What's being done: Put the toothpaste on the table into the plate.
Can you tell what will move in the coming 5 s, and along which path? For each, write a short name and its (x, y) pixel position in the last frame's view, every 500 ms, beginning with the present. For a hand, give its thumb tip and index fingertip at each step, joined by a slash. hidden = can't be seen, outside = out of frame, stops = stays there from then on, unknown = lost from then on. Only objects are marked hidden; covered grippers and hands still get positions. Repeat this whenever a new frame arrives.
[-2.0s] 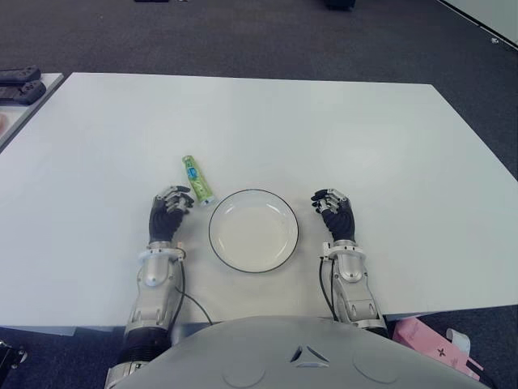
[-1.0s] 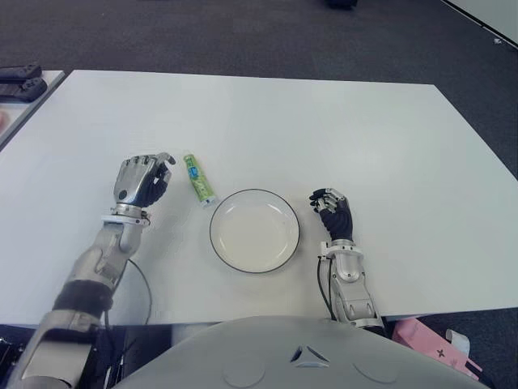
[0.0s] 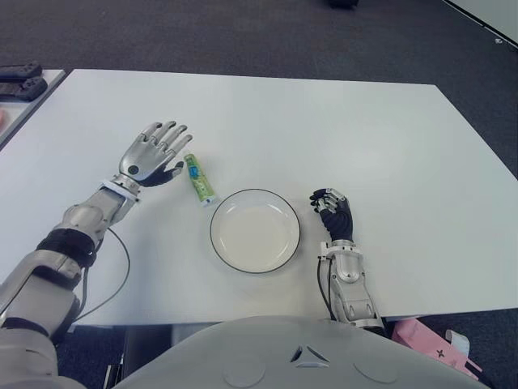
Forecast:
green toothpaste tube: (199, 181) (200, 180) (201, 180) (204, 180) (205, 180) (208, 179) (211, 178) (215, 176) (215, 173) (212, 171) (208, 169)
left robot hand: (182, 163)/(191, 137) (188, 166)/(198, 147) (194, 170)/(205, 158) (202, 173)/(215, 167) (203, 175)/(216, 169) (203, 175)/(216, 170) (203, 175)/(215, 170) (202, 174)/(214, 170) (202, 173)/(210, 166) (201, 172)/(207, 164) (198, 173)/(202, 164)

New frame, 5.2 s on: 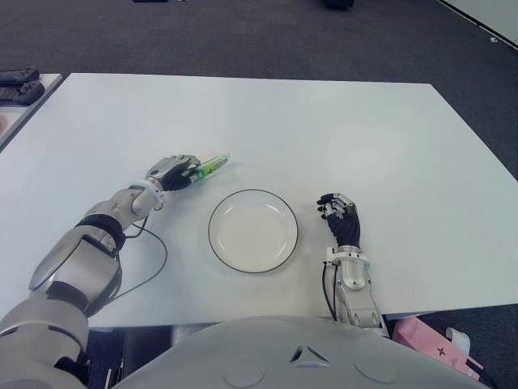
green toothpaste tube: (206, 168) (207, 167) (209, 166) (226, 182) (248, 202) (269, 222) (273, 235) (270, 236) (267, 231) (263, 226) (259, 223)
left robot hand: (197, 173)/(199, 164) (197, 176)/(199, 164) (198, 178)/(198, 165) (215, 192)/(218, 179) (236, 209)/(242, 196) (256, 227)/(266, 213) (263, 237)/(274, 226) (262, 238)/(273, 227) (260, 238)/(272, 218) (259, 239)/(273, 208) (258, 237)/(270, 194)

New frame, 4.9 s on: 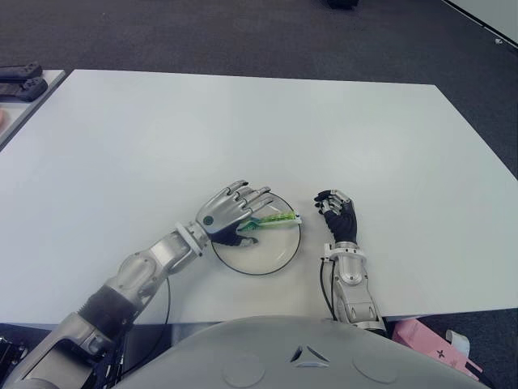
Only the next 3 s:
left robot hand: (257, 241)/(273, 199) (261, 222)/(261, 174) (234, 181)/(209, 136) (196, 172)/(169, 149) (183, 176)/(160, 160) (185, 191)/(168, 167) (193, 199)/(183, 171)

